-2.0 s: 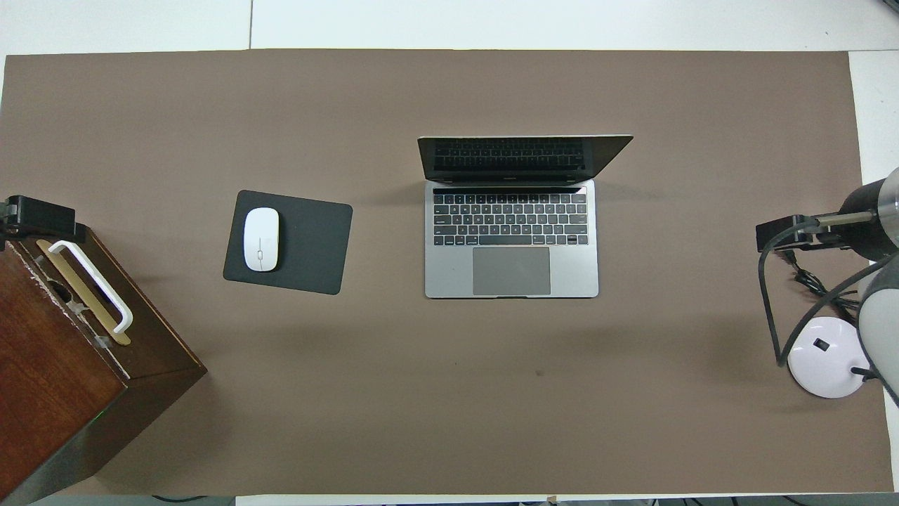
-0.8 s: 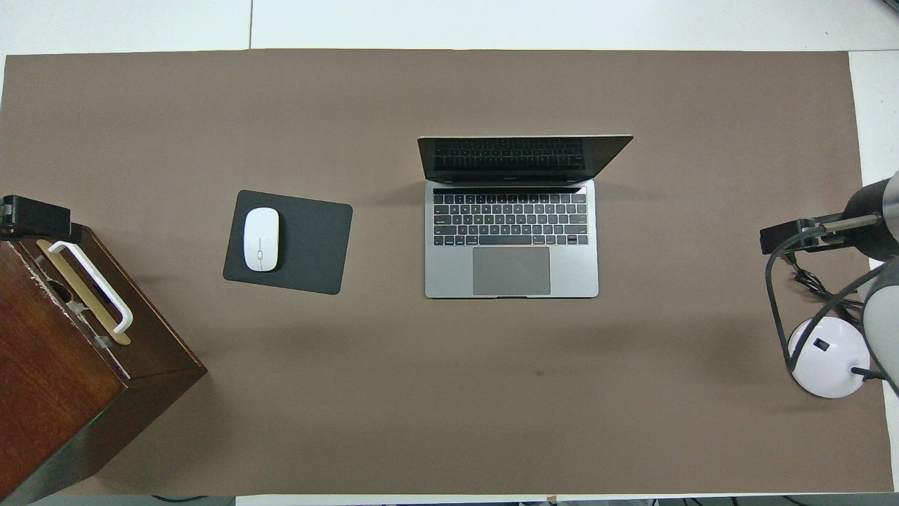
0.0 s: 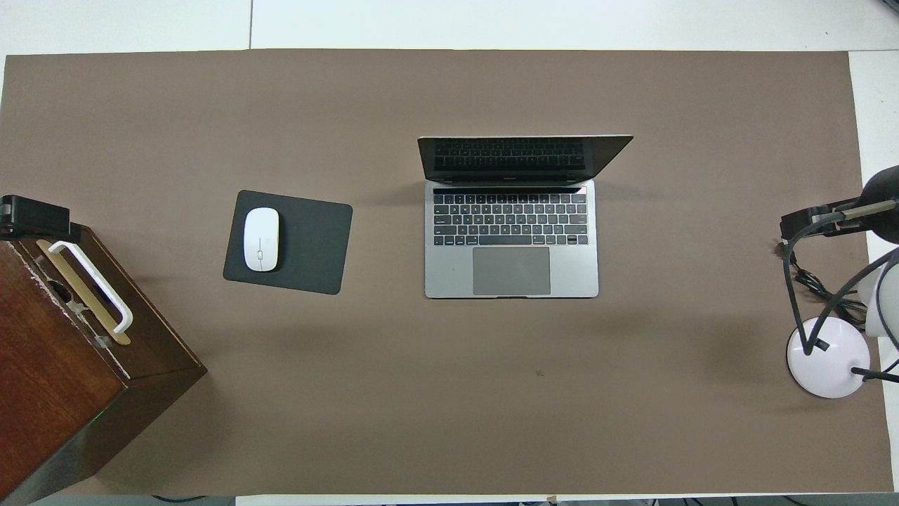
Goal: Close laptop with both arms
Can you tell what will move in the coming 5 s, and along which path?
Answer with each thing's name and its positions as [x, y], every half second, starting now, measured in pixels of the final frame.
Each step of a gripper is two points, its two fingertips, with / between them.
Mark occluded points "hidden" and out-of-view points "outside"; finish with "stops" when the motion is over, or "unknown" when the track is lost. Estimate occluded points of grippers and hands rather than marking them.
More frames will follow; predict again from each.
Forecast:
robot's left gripper: [71, 232]/outside [73, 232]/outside [65, 235]/[22, 240] [45, 237]/[44, 237] [71, 231]/[71, 231] [132, 229]/[131, 229] [188, 237]/[188, 237] [254, 245]/[254, 245] [332, 262]/[331, 262] [394, 267]/[393, 267] [414, 267]/[413, 267]
robot's right gripper: [840, 222]/[786, 230] [825, 207]/[821, 207] [835, 183]/[834, 183] [838, 191]/[838, 191] [841, 202]/[841, 202] [842, 197]/[842, 197] [871, 149]/[870, 149] [842, 113]/[842, 113] [806, 99]/[806, 99] [750, 96]/[749, 96] [698, 96]/[698, 95]

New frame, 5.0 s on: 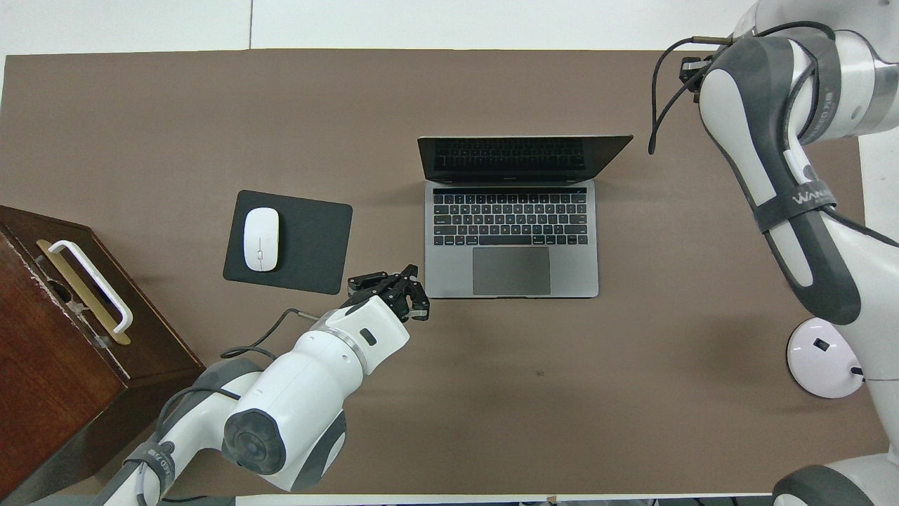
silver laptop: [515, 216] [515, 216] [515, 216] [515, 216] [515, 216] [515, 216] [515, 225] [514, 236] stops
robot's left gripper: [414, 267]/[414, 267] [423, 266]/[422, 265] [432, 269]/[432, 269] stops
robot's right gripper: [698, 96]/[697, 95] [647, 99]/[646, 99] [630, 102]/[630, 102] [596, 107]/[595, 107] [565, 94]/[565, 94] [543, 114]/[543, 114] [535, 152]/[535, 152] [542, 177]/[541, 177] [542, 194]/[541, 194] [550, 199]/[549, 199] [548, 208]/[548, 208]

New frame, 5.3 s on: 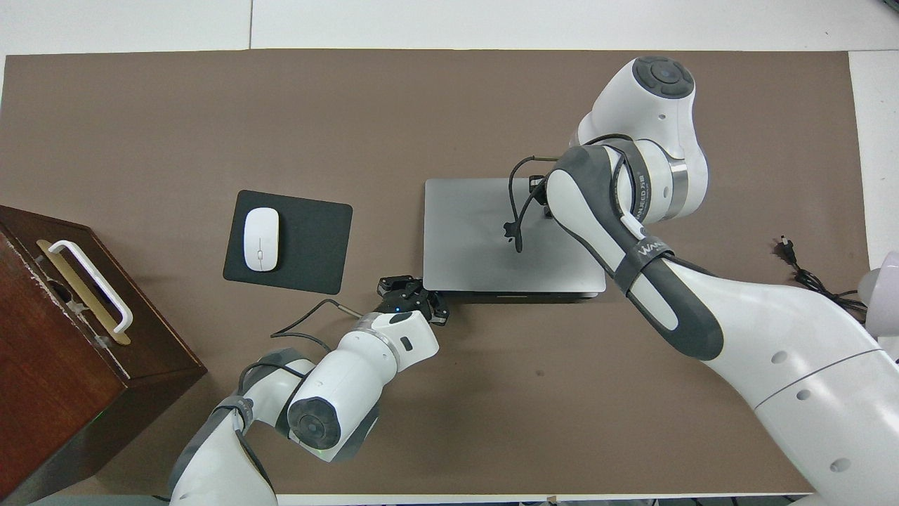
robot's left gripper: [434, 273]/[434, 273] [434, 273]/[434, 273] [434, 273]/[434, 273] [434, 273]/[434, 273] [434, 273]/[434, 273] [434, 274]/[433, 274] [430, 280]/[430, 280] [414, 307]/[414, 306] [378, 326]/[377, 326] [325, 325]/[324, 325] [239, 295]/[220, 292]
robot's right gripper: [548, 209]/[547, 209] [555, 206]/[555, 206] [589, 178]/[589, 178] [650, 152]/[649, 152] [719, 151]/[719, 151] [752, 161]/[751, 161] [780, 165]/[752, 169] [840, 157]/[763, 171] [893, 156]/[809, 170] [883, 194]/[798, 201] [841, 208]/[758, 209]

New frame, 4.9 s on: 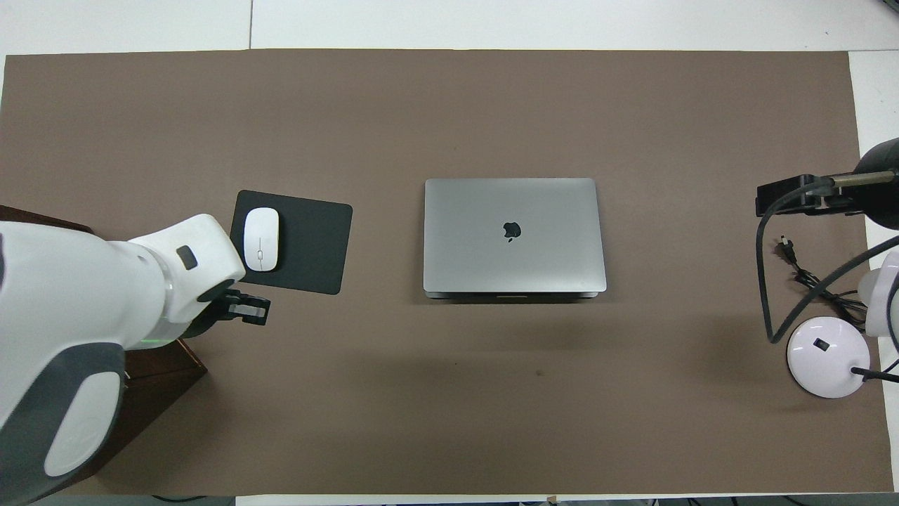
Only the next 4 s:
robot's left gripper: [253, 302]/[248, 301] [196, 280]/[135, 279] [128, 266]/[59, 276] [90, 238]/[17, 251] [92, 221]/[18, 234] [116, 235]/[46, 243] [115, 232]/[45, 238] [106, 218]/[35, 224] [103, 214]/[31, 220]
robot's right gripper: [846, 205]/[763, 207] [838, 213]/[756, 215] [843, 213]/[761, 215] [845, 212]/[763, 215] [865, 203]/[780, 205] [877, 204]/[791, 204] [873, 206]/[787, 207] [856, 207]/[771, 211] [874, 208]/[788, 209]

